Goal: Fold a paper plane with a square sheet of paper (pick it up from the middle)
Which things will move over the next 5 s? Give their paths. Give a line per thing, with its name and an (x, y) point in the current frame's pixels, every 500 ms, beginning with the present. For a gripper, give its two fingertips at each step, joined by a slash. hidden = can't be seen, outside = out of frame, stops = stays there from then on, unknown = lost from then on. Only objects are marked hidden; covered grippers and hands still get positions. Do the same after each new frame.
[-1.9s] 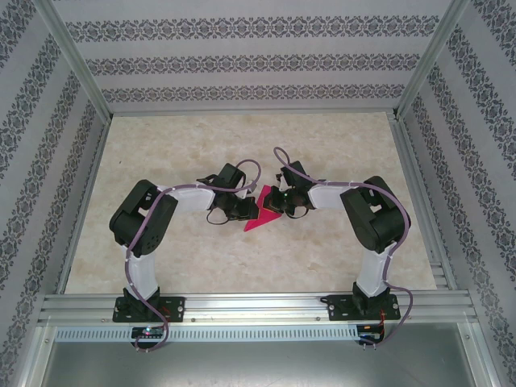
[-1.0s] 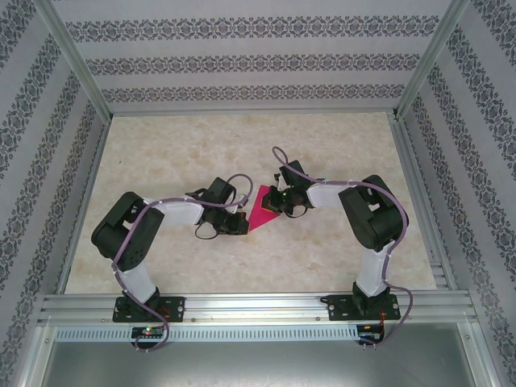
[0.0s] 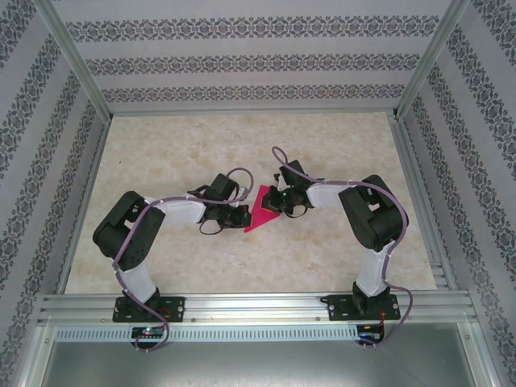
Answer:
red folded paper: (264, 208) (264, 208) (264, 208) (264, 208) (263, 208) (263, 209) (263, 209) (262, 208) (261, 205) (257, 181) (249, 173)
robot's left gripper: (250, 224)/(250, 224) (250, 225)/(250, 225) (249, 225)/(250, 225) (249, 226)/(249, 226) (249, 226)/(249, 226) (248, 227)/(249, 226) (245, 211)/(253, 210) (241, 209)/(251, 207) (225, 210)/(241, 205) (236, 202)/(249, 191) (246, 188)/(250, 182)
robot's right gripper: (262, 208)/(262, 208) (260, 205)/(261, 205) (254, 216)/(254, 216) (259, 212)/(260, 212) (274, 192)/(275, 193) (286, 181)/(291, 184) (269, 196)/(278, 202) (261, 199)/(268, 203) (257, 197)/(258, 197) (258, 168)/(259, 169) (255, 170)/(255, 171)

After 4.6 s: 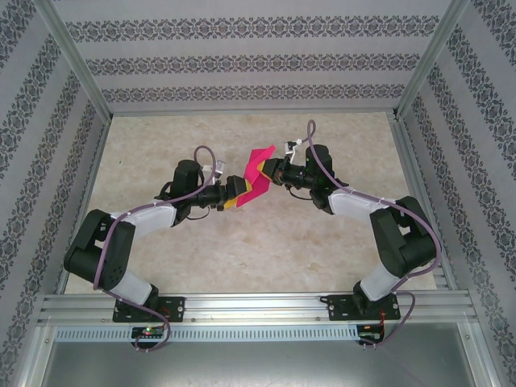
red folded paper: (256, 175) (247, 173) (238, 170) (237, 183) (243, 194) (246, 196) (246, 196) (248, 198) (264, 200) stops
robot's left gripper: (239, 199)/(250, 188) (247, 187)/(250, 183) (239, 184)/(239, 184) (224, 188)/(226, 189) (243, 203)/(253, 206) (219, 186)/(238, 184) (189, 197)/(211, 188) (190, 196)/(213, 187) (195, 196)/(217, 186) (197, 196)/(220, 186) (214, 199)/(232, 188)
robot's right gripper: (257, 168)/(258, 169) (255, 170)/(255, 171) (274, 171)/(286, 180) (296, 182)/(315, 192) (308, 189)/(326, 201) (277, 201)/(290, 207) (226, 204)/(235, 206) (235, 213)/(243, 214) (266, 222)/(275, 218) (256, 202)/(269, 204) (264, 211)/(276, 214)

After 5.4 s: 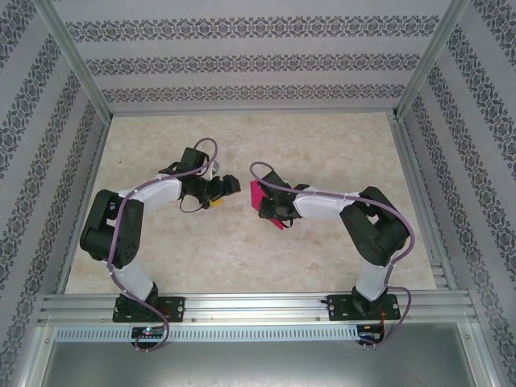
robot's left gripper: (222, 202)/(239, 191) (219, 205)/(236, 194) (228, 208)/(242, 199) (238, 215)/(252, 207) (246, 217)/(259, 209) (251, 213)/(261, 207) (251, 212)/(261, 205) (256, 206)/(262, 202) (259, 204)/(260, 203) (257, 204)/(257, 204) (255, 205)/(256, 205)
robot's right gripper: (264, 212)/(274, 214) (264, 215)/(274, 213) (264, 210)/(273, 211) (269, 212)/(278, 215) (269, 207)/(276, 212) (269, 206)/(276, 211) (270, 206)/(276, 211) (268, 206)/(276, 211) (268, 204)/(281, 204) (260, 218)/(271, 208) (259, 210)/(265, 204)

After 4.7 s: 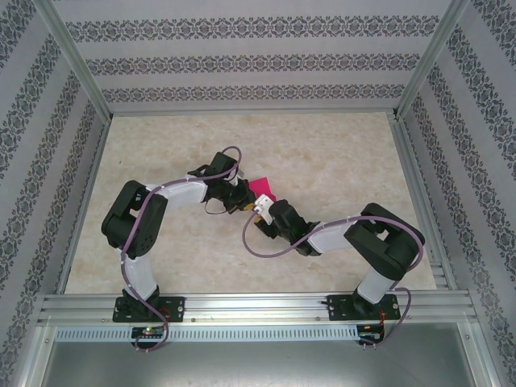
red folded paper: (264, 198) (260, 201) (256, 204) stops
robot's left gripper: (256, 205)/(256, 204) (255, 204)/(255, 204) (233, 194)/(242, 185) (226, 202)/(233, 196) (237, 204)/(243, 200) (245, 207)/(249, 204) (248, 204)/(252, 202) (249, 205)/(251, 203) stops
robot's right gripper: (258, 219)/(268, 209) (261, 209)/(265, 205) (260, 210)/(261, 210) (257, 212)/(257, 212) (255, 212)/(255, 212) (255, 213)/(255, 213) (254, 213)/(255, 213) (252, 213)/(255, 213) (254, 214)/(258, 214) (257, 217)/(258, 218) (257, 219)/(261, 219)

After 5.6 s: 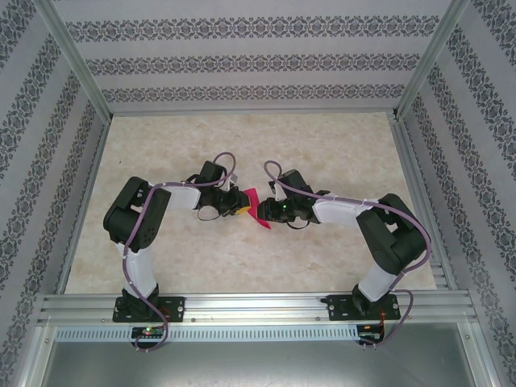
robot's right gripper: (257, 215)/(264, 216) (259, 219)/(261, 219) (259, 223)/(260, 223) (258, 222)/(260, 223) (258, 223)/(260, 223) (258, 221)/(262, 222) (260, 224)/(265, 225) (262, 222)/(265, 223) (263, 226)/(263, 226) stops

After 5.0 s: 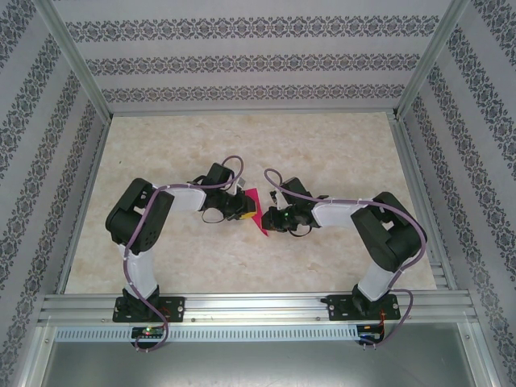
robot's right gripper: (261, 227)/(264, 227) (263, 233)/(266, 234) (264, 231)/(268, 232) (263, 229)/(266, 230) (263, 231)/(264, 231) (261, 234)/(263, 234) (260, 233)/(262, 233) (259, 234)/(261, 234) (259, 239)/(260, 239) (258, 229)/(262, 230) (251, 237)/(253, 237)

